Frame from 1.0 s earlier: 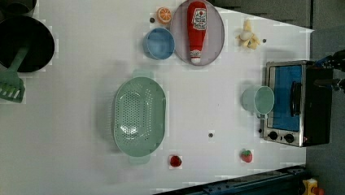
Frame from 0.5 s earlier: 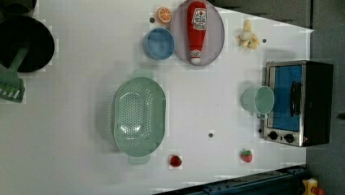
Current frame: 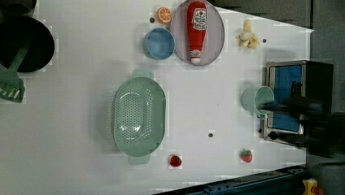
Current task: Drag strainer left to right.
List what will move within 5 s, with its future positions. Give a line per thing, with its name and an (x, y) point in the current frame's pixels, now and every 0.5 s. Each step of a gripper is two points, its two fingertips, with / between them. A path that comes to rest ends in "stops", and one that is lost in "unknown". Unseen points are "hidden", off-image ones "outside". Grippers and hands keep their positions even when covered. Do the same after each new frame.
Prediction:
green oval strainer: (139, 116) (139, 116) (139, 116) (140, 116) (143, 112) (146, 112) (158, 113) (171, 112) (187, 111) (201, 109) (215, 108)
black robot gripper: (260, 108)/(268, 135) (165, 113)/(180, 143) (150, 102)/(157, 133) (137, 102)/(142, 128) (148, 96)/(152, 122) (154, 93)/(157, 118) (166, 96)/(170, 121) (178, 97)/(181, 120) (193, 95)/(196, 118) (206, 93)/(209, 116) (218, 93)/(221, 115)

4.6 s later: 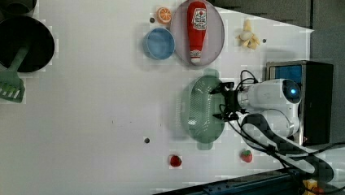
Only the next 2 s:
green oval strainer: (204, 109) (219, 107) (227, 107) (228, 107) (229, 107)
black robot gripper: (209, 93)/(212, 115) (222, 93)/(225, 115) (231, 92)/(234, 113) (240, 92)/(247, 114) (283, 93)/(291, 117)

